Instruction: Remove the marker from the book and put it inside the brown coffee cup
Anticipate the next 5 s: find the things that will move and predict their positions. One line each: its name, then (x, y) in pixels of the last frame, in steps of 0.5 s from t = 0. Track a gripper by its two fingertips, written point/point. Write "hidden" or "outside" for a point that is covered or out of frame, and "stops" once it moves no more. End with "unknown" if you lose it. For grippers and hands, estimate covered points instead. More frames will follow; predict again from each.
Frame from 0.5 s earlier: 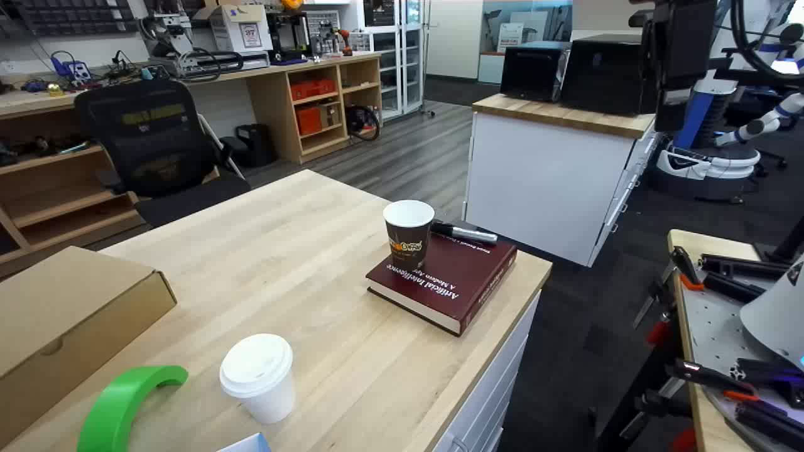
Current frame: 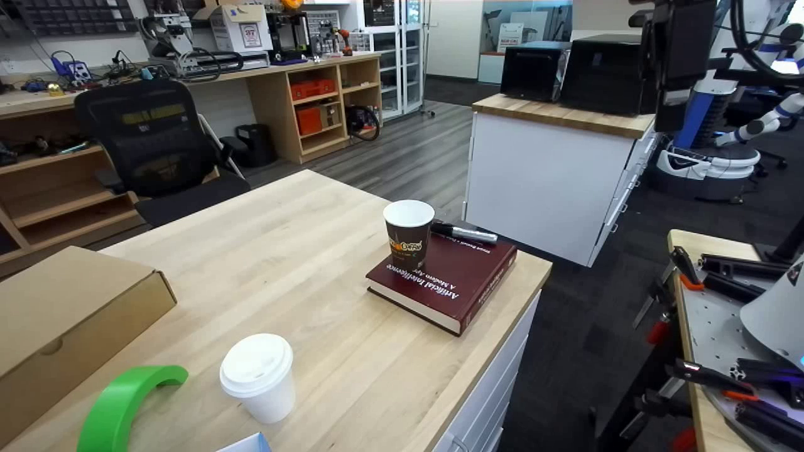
gripper: (647, 113)/(664, 128) (617, 111)/(625, 127) (548, 117)/(542, 139) (534, 131)/(526, 155) (529, 139)/(521, 162) (504, 162)/(498, 188) (492, 179)/(485, 205) (488, 195)/(482, 220) (482, 210)/(479, 236) (484, 226)/(481, 249) (480, 234)/(479, 244)

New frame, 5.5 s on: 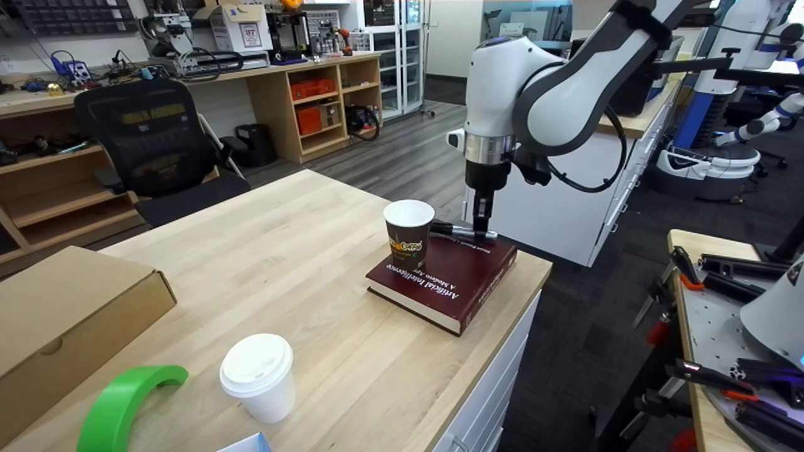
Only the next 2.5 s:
black and gray marker: (462, 231) (470, 191) (479, 149) (472, 134) (460, 155) (444, 177)
gripper: (480, 234)/(479, 240) (490, 194)/(489, 201) (498, 147)/(500, 153) (493, 123)/(497, 130) (477, 142)/(484, 148) (456, 162)/(463, 168)

